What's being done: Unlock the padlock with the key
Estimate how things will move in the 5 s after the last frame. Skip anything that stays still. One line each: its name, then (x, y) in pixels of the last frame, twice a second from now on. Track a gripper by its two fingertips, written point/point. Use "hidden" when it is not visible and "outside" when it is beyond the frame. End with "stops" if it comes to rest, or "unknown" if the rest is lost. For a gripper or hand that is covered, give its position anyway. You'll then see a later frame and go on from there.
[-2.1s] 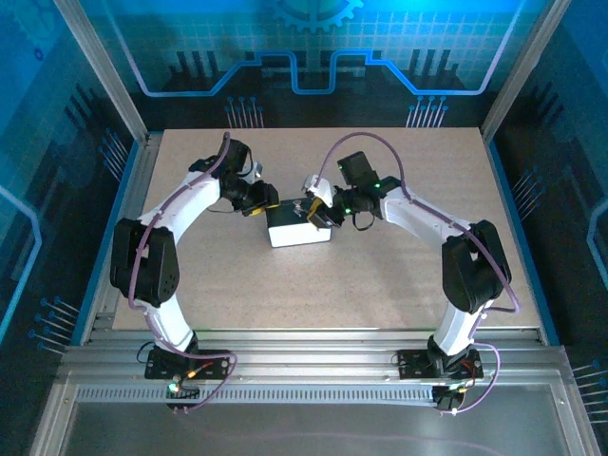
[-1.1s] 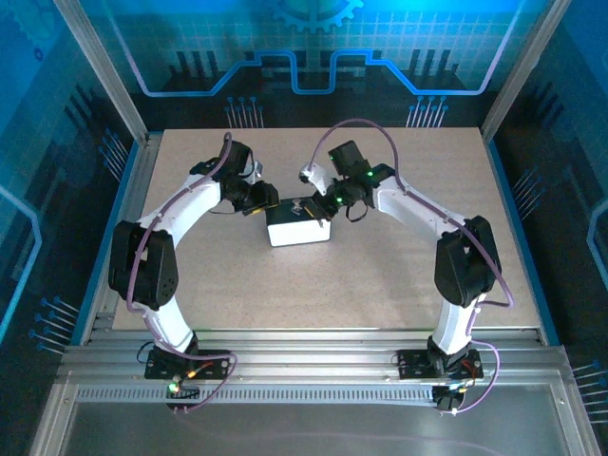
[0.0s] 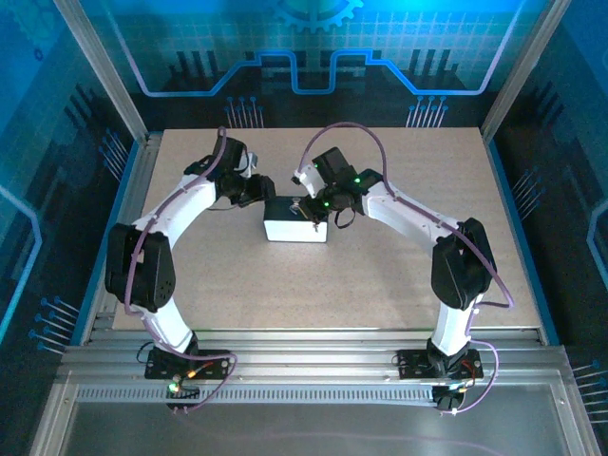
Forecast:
blue painted tin box: (295, 219) (298, 220) (307, 218) (320, 212) (324, 206) (323, 204) stops
small black padlock: (304, 209) (306, 209) (314, 208) (327, 201) (329, 195) (332, 192) (353, 208) (375, 225) (388, 235) stops
silver keys on a ring: (315, 222) (318, 222) (325, 219) (335, 210) (337, 204) (338, 200) (357, 217) (376, 234) (388, 244) stops
robot's left gripper: (260, 198)/(272, 194) (272, 185)/(285, 182) (280, 198)/(289, 196) (298, 209)/(306, 208) (306, 218)/(314, 216) (299, 217)/(307, 215) (281, 204)/(292, 200) (268, 202)/(281, 198) (231, 183)/(260, 178) (223, 189)/(256, 184) (225, 191)/(258, 185)
robot's right gripper: (306, 209)/(307, 208) (311, 212)/(312, 211) (319, 208)/(320, 207) (334, 202)/(335, 202) (333, 192)/(334, 192) (333, 184)/(334, 184) (382, 210)/(383, 210) (371, 212)/(401, 213) (360, 179)/(392, 171) (322, 213)/(353, 206) (312, 210)/(343, 203)

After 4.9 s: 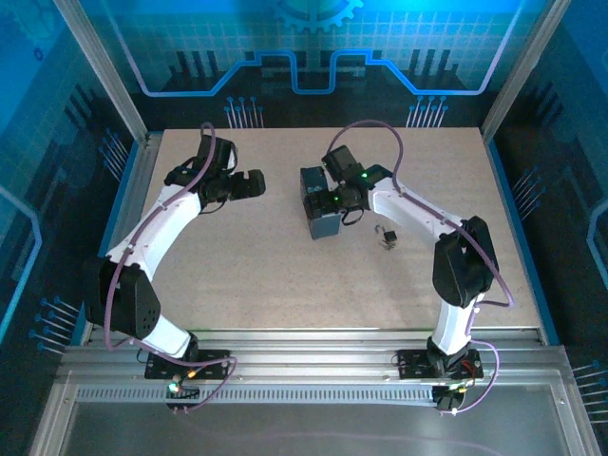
blue painted tin box: (320, 202) (312, 206) (303, 210) (294, 215) (302, 214) (312, 217) stops
robot's left gripper: (224, 190)/(257, 185) (226, 191)/(258, 185) (229, 196)/(260, 190) (235, 198)/(264, 191) (241, 201)/(271, 196) (253, 208)/(282, 203) (241, 208)/(272, 202) (207, 219)/(240, 218) (202, 212)/(235, 214) (198, 213)/(230, 214) (198, 212)/(230, 212)
robot's right gripper: (313, 210)/(344, 203) (314, 214)/(336, 209) (314, 218)/(334, 218) (301, 222)/(315, 228) (311, 220)/(324, 226) (318, 230)/(339, 236) (324, 226)/(348, 228) (393, 215)/(426, 217) (411, 224)/(445, 229) (398, 219)/(430, 218) (396, 217)/(428, 214)

